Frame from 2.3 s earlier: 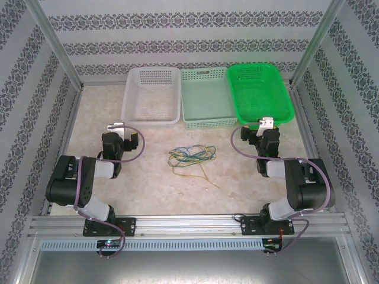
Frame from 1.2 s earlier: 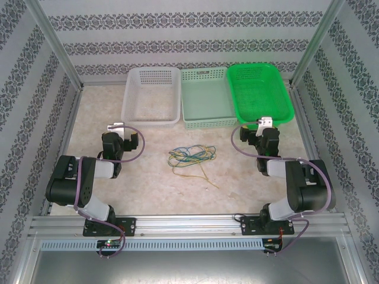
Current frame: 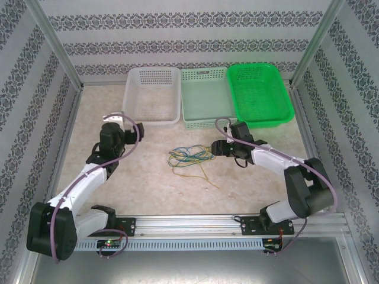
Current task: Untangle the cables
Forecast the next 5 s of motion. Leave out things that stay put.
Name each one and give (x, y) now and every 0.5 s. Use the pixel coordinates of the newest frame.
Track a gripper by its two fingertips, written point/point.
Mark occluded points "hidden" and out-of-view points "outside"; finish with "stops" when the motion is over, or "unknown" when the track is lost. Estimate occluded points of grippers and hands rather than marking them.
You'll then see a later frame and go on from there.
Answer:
green cable: (192, 156) (192, 156) (192, 157) (195, 154) (205, 150) (201, 153) (196, 156) stops
green cable: (191, 156) (191, 156) (191, 157) (192, 157) (199, 154) stops
blue cable: (191, 153) (191, 153) (191, 154) (192, 154) (198, 151) stops
robot's left gripper: (117, 126)/(138, 124) (150, 142)/(169, 148) (160, 141)/(178, 148) (169, 135)/(187, 143) (174, 141)/(191, 150) (179, 142)/(194, 149) (155, 134)/(176, 139) (158, 171)/(174, 170) (161, 171)/(177, 167) (169, 170)/(180, 166) (169, 168)/(169, 168)
robot's right gripper: (214, 148)/(226, 149) (211, 149)/(219, 149) (214, 148)/(215, 148) (220, 137)/(220, 137) (229, 136)/(230, 136) (225, 137)/(228, 138) (220, 150)/(233, 153) (212, 146)/(226, 146) (206, 146)/(220, 146) (204, 146)/(217, 146) (204, 149)/(215, 149)

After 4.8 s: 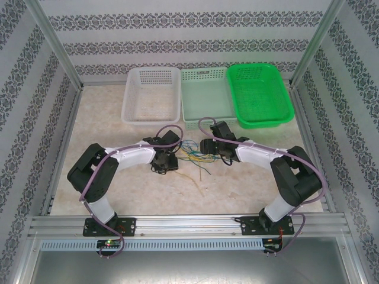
yellow cable: (187, 166) (179, 170) (175, 157) (171, 151) (172, 157) (174, 162) (174, 162) (173, 159) (171, 151) (168, 144) (168, 137)
yellow cable: (200, 157) (199, 158) (197, 154) (196, 150) (198, 152) (200, 154) (200, 154) (198, 153) (194, 152) (191, 151) (190, 148)
green cable: (195, 156) (195, 157) (197, 152) (196, 149) (197, 151) (199, 153) (199, 153) (198, 153) (194, 151) (191, 150) (188, 147)
green cable: (198, 153) (198, 153) (199, 152) (198, 152) (198, 155) (197, 159) (197, 159) (196, 158) (193, 156) (190, 155) (190, 151)
blue cable: (196, 149) (197, 149) (199, 148) (197, 148) (197, 150) (196, 153) (196, 153) (195, 153) (191, 152) (188, 151) (188, 152)
robot's left gripper: (168, 170)/(174, 169) (168, 167)/(169, 167) (158, 149)/(158, 149) (147, 129)/(148, 129) (133, 112)/(133, 112) (144, 139)/(153, 141) (149, 167)/(159, 167) (154, 168)/(155, 168) (152, 160)/(152, 160) (152, 134)/(152, 135) (156, 132)/(156, 132)
robot's right gripper: (204, 146)/(216, 146) (207, 150)/(211, 150) (210, 151)/(213, 151) (211, 149)/(215, 149) (218, 150)/(224, 150) (212, 143)/(225, 143) (212, 141)/(226, 141) (213, 143)/(227, 143) (212, 145)/(226, 143) (202, 144)/(216, 141) (183, 164)/(196, 157)

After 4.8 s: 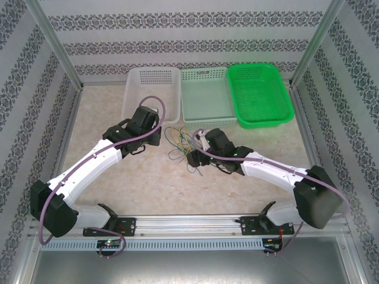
yellow cable: (169, 142) (168, 130) (166, 121) (163, 115) (172, 116) (183, 123) (189, 130) (193, 138) (206, 132) (229, 108) (253, 84)
yellow cable: (189, 150) (191, 144) (197, 141) (207, 142) (210, 144) stops
green cable: (189, 149) (187, 144) (191, 143) (206, 146) (210, 147) (210, 147) (212, 148) (214, 148) (215, 149) stops
green cable: (189, 154) (191, 148) (196, 145) (205, 145) (207, 146) (207, 146) (208, 146) stops
blue cable: (187, 151) (189, 153) (195, 154) (207, 156) (210, 156) stops
robot's left gripper: (154, 132)/(154, 132) (156, 126)/(156, 126) (145, 113)/(146, 113) (139, 107)/(139, 107) (153, 106)/(153, 106) (169, 112)/(169, 112) (183, 122)/(184, 122) (187, 129)/(188, 129) (192, 140)/(192, 140) (200, 150)/(203, 153) (183, 131)/(202, 145)
robot's right gripper: (189, 157)/(203, 151) (187, 161)/(189, 160) (210, 146)/(210, 146) (207, 150)/(218, 149) (205, 141)/(217, 142) (200, 122)/(205, 133) (195, 117)/(196, 129) (200, 114)/(200, 126) (202, 119)/(203, 123) (206, 123)/(207, 124) (245, 97)/(246, 97)

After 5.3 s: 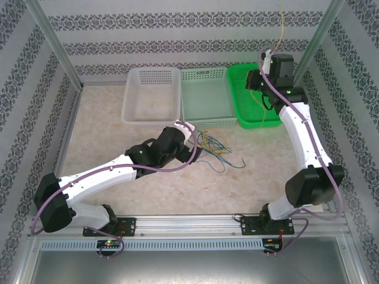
yellow cable: (268, 70) (263, 81) (259, 93) (256, 101) (258, 98) (252, 100) (249, 102) stops
robot's left gripper: (178, 133)/(198, 146) (173, 135)/(193, 147) (169, 136)/(189, 148) (168, 137)/(188, 148) (169, 137)/(189, 148) (169, 137)/(189, 148) (170, 138)/(189, 148) (170, 139)/(190, 149) (176, 142)/(195, 153) (198, 151)/(211, 160) (208, 149)/(218, 157)
robot's right gripper: (251, 76)/(252, 76) (260, 54)/(261, 55) (251, 84)/(252, 85) (249, 106)/(249, 106) (245, 105)/(258, 108) (254, 79)/(274, 84) (248, 98)/(265, 103) (238, 108)/(254, 112) (224, 139)/(238, 143) (221, 142)/(233, 148) (222, 145)/(233, 151)

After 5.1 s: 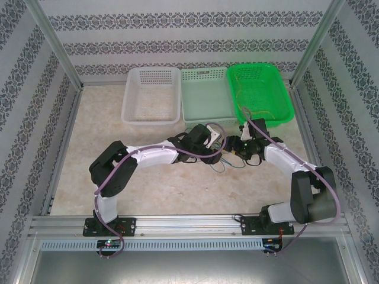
yellow cable: (213, 144) (208, 143) (204, 142) (200, 141) (211, 140) (219, 140) (219, 140) (218, 142) (211, 142) (207, 143) (203, 144)
green cable: (216, 149) (213, 140) (210, 131) (207, 122) (214, 122) (217, 122) (217, 122) (217, 125) (211, 119) (203, 118) (196, 117)
green cable: (210, 147) (205, 146) (199, 145) (194, 144) (205, 145) (214, 146) (213, 146) (213, 146) (206, 146) (202, 145) (198, 145)
blue cable: (211, 156) (207, 154) (203, 152) (198, 151) (210, 149) (217, 149) (217, 149) (218, 149) (212, 149) (208, 149) (205, 149)
robot's left gripper: (209, 149)/(218, 155) (211, 151)/(212, 151) (202, 151)/(203, 151) (189, 147)/(190, 148) (182, 149)/(195, 157) (186, 134)/(204, 145) (207, 131)/(219, 137) (213, 131)/(213, 132) (203, 126)/(203, 126) (195, 124)/(196, 124) (199, 126)/(199, 126)
robot's right gripper: (222, 146)/(232, 152) (222, 148)/(224, 149) (224, 131)/(224, 131) (236, 108)/(236, 108) (243, 108)/(243, 108) (231, 110)/(231, 110) (232, 113)/(232, 114) (235, 121)/(240, 125) (239, 138)/(251, 144) (222, 147)/(236, 149) (208, 146)/(224, 141)

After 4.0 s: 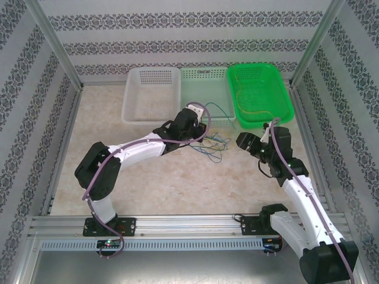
yellow cable: (211, 142) (207, 143) (203, 144) (200, 144) stops
green cable: (211, 119) (203, 118) (196, 117) (188, 116) (187, 119) (182, 116) (180, 114) (182, 114) (185, 118) (184, 125) (180, 125)
green cable: (206, 146) (202, 145) (198, 145) (194, 145) stops
blue cable: (212, 149) (208, 149) (205, 149) (201, 149) (207, 145) stops
robot's left gripper: (203, 126)/(204, 126) (195, 124)/(195, 124) (199, 127)/(199, 127) (189, 127)/(189, 127) (183, 132)/(183, 132) (176, 130)/(177, 130) (178, 127)/(178, 127) (182, 126)/(182, 126) (186, 130)/(186, 130) (185, 134)/(186, 134) (181, 133)/(181, 133)
robot's right gripper: (239, 137)/(251, 144) (223, 147)/(237, 149) (209, 146)/(224, 142) (212, 143)/(214, 142) (224, 138)/(224, 138) (215, 145)/(229, 145) (213, 137)/(228, 139) (198, 137)/(209, 141) (197, 132)/(203, 135) (199, 135)/(199, 135) (190, 134)/(189, 137)

